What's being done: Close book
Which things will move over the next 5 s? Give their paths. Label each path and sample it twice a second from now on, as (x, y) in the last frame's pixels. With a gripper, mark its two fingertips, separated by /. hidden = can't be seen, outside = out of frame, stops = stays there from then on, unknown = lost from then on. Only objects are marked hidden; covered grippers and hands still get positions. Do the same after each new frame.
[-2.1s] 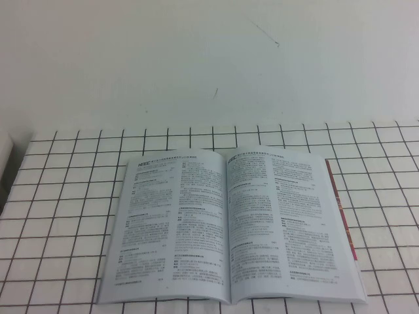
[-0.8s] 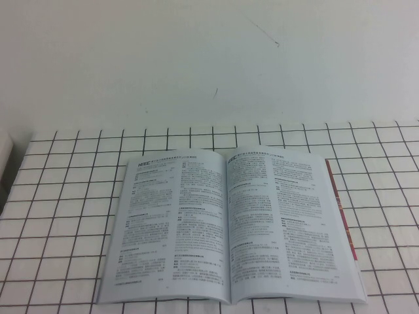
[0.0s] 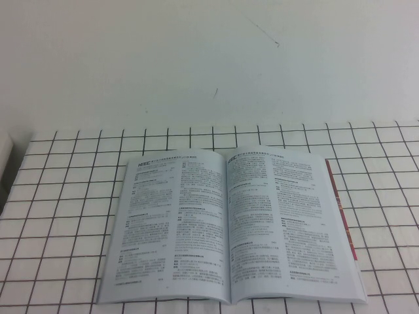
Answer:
white paperback catalogue book: (230, 226) (230, 226) (230, 226) (230, 226) (230, 226) (230, 226) (230, 226) (230, 227) (245, 223) (265, 217) (284, 218)
left gripper: outside outside outside outside (31, 258)/(31, 273) (65, 227)/(65, 241) (109, 194)/(109, 204) (118, 207)/(117, 217) (144, 205)/(143, 214) (198, 182)/(198, 192) (210, 134)/(210, 146)
right gripper: outside outside outside outside outside outside (293, 208)/(304, 229) (276, 215)/(283, 231) (272, 216)/(279, 230) (290, 194)/(295, 216) (335, 152)/(344, 181)

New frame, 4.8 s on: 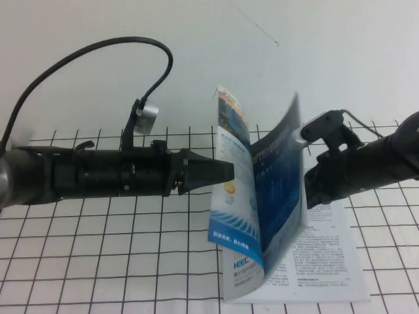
white paperback catalogue book: (278, 213) (292, 227) stops
left gripper: (234, 167)/(234, 177) (175, 86)/(175, 100) outside outside outside outside outside outside outside outside outside
right gripper: (304, 178)/(308, 206) (382, 114)/(399, 144) outside outside outside outside outside outside outside outside outside

